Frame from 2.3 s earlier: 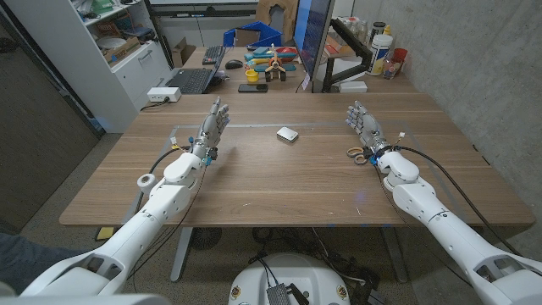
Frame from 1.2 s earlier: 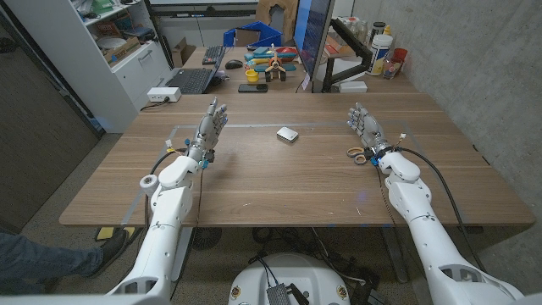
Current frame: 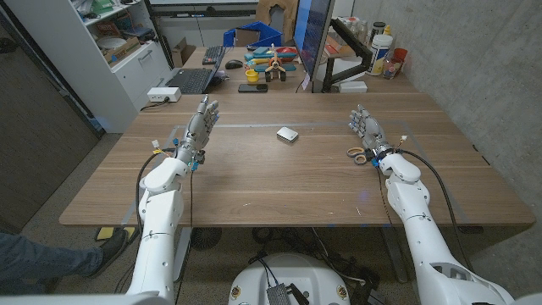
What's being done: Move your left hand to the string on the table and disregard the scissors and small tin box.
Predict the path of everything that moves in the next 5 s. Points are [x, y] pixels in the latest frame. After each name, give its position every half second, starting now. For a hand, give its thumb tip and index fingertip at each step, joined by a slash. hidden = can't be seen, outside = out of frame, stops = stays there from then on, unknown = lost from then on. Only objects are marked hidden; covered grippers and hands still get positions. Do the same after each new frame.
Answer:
left robot hand: [217, 102]/[207, 95] [213, 99]/[204, 93] [210, 97]/[201, 91] [207, 96]/[197, 89] [204, 94]/[194, 88] [201, 95]/[191, 89] [197, 96]/[188, 91] [195, 96]/[187, 91] [194, 96]/[186, 92] stops

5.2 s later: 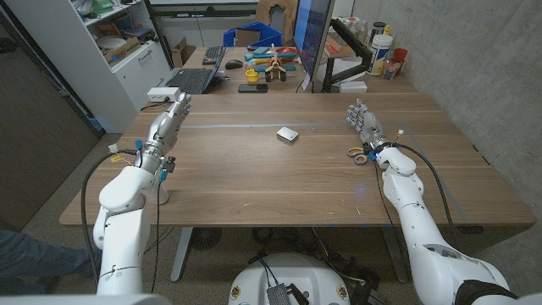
left robot hand: [190, 97]/[184, 93] [189, 98]/[184, 95] [189, 100]/[185, 96] [188, 100]/[185, 98] [189, 102]/[185, 99] [189, 103]/[184, 99] [188, 105]/[183, 100] [188, 107]/[181, 100] [184, 110]/[175, 102] [180, 113]/[169, 104] [175, 116]/[163, 107]

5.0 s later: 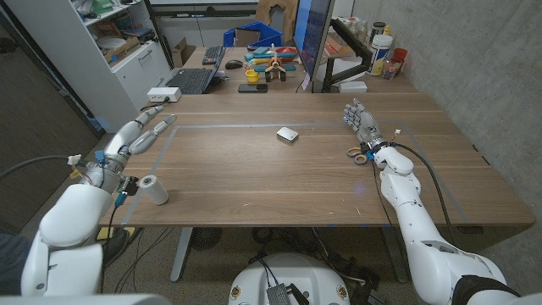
left robot hand: [175, 116]/[163, 107] [172, 120]/[158, 110] [170, 123]/[155, 113] [167, 126]/[151, 116] [166, 130]/[148, 119] [164, 134]/[146, 123] [165, 137]/[146, 126] [166, 141]/[145, 129] [165, 145]/[144, 133] [166, 150]/[145, 138] [167, 154]/[145, 141]

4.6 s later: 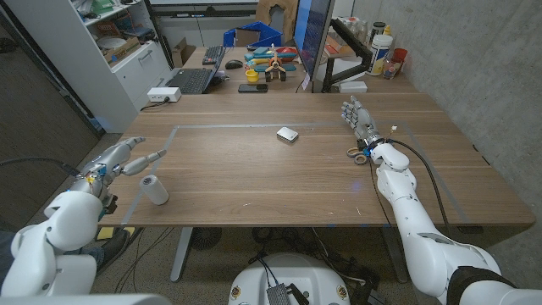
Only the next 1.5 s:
left robot hand: [166, 151]/[145, 139] [167, 154]/[146, 141] [169, 158]/[148, 145] [171, 161]/[151, 149]

